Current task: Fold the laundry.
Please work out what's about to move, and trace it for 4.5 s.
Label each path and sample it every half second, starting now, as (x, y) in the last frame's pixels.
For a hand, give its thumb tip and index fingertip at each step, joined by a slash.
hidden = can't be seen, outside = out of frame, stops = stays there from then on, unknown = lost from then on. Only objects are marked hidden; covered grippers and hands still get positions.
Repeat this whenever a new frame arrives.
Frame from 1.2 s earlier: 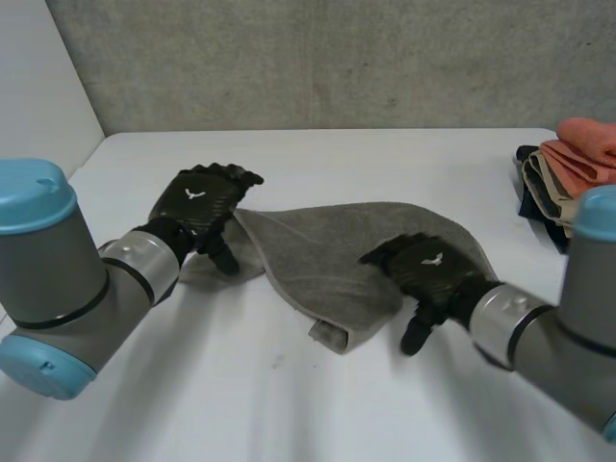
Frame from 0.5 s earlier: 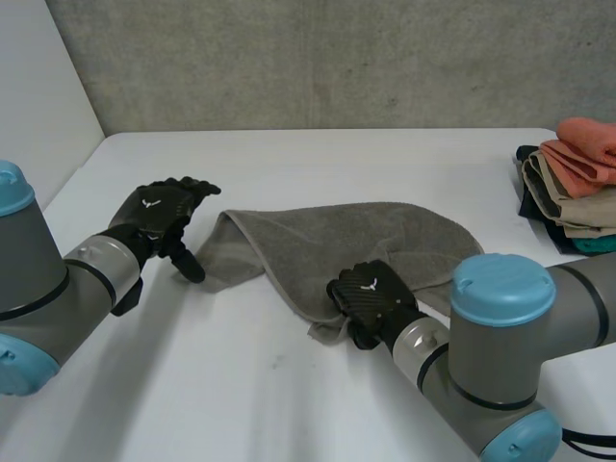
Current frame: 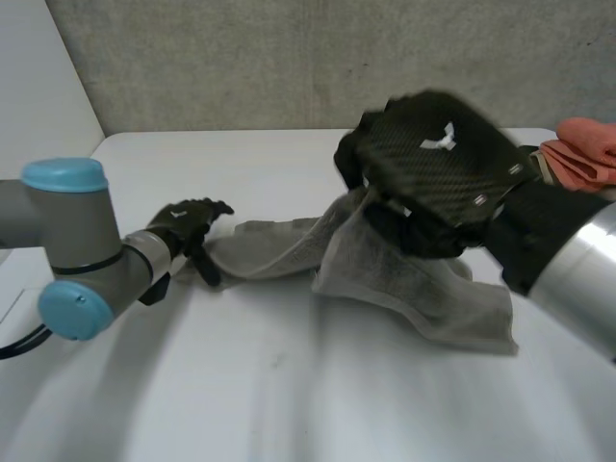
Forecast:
gray towel: (371, 269) (348, 253) (326, 236) (313, 225) (302, 219) (277, 204) (308, 199) (318, 149) (292, 98) (299, 199)
left robot hand: (215, 282)/(232, 212) (209, 273)/(221, 220) (204, 265)/(210, 229) (197, 245)/(198, 217) (188, 202)/(185, 168) (165, 158)/(162, 124) (144, 152)/(143, 123) (135, 107)/(139, 86) (115, 116)/(118, 87) (145, 261)/(151, 219)
right robot hand: (369, 212)/(354, 188) (397, 211)/(383, 191) (425, 210)/(411, 194) (448, 236)/(432, 200) (444, 288)/(429, 208) (442, 231)/(443, 179) (503, 144)/(499, 124) (493, 103)/(483, 80) (486, 87)/(481, 66) (473, 204)/(467, 189)

